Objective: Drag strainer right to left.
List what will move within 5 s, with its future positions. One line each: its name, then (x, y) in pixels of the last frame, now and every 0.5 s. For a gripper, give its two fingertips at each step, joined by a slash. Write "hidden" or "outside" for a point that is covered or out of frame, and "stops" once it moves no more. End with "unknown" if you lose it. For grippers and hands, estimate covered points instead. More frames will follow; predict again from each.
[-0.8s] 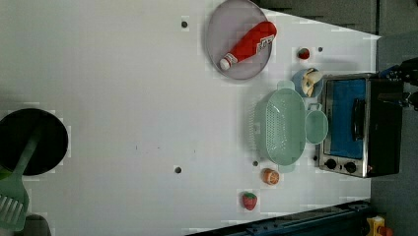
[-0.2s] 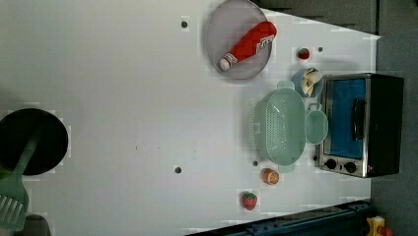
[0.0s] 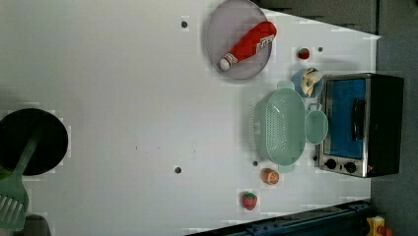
green oval strainer: (281, 127) (281, 127) (281, 127) (281, 127) (279, 127) (272, 123) (257, 125) (231, 128) (208, 128) (192, 127) (174, 129)
robot gripper: outside (320, 126)/(337, 156) (279, 122)/(290, 149) (269, 112)/(271, 139) (264, 114)/(264, 142) (257, 112)/(258, 141) (240, 113)/(242, 143) (207, 115)/(211, 146) (180, 115)/(185, 146) (163, 113)/(169, 145) (143, 115)/(149, 148)

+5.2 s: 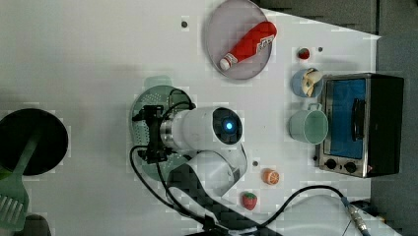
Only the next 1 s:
robot gripper: (132, 119)/(138, 153) (150, 113)/(161, 147) (169, 107)/(184, 141)

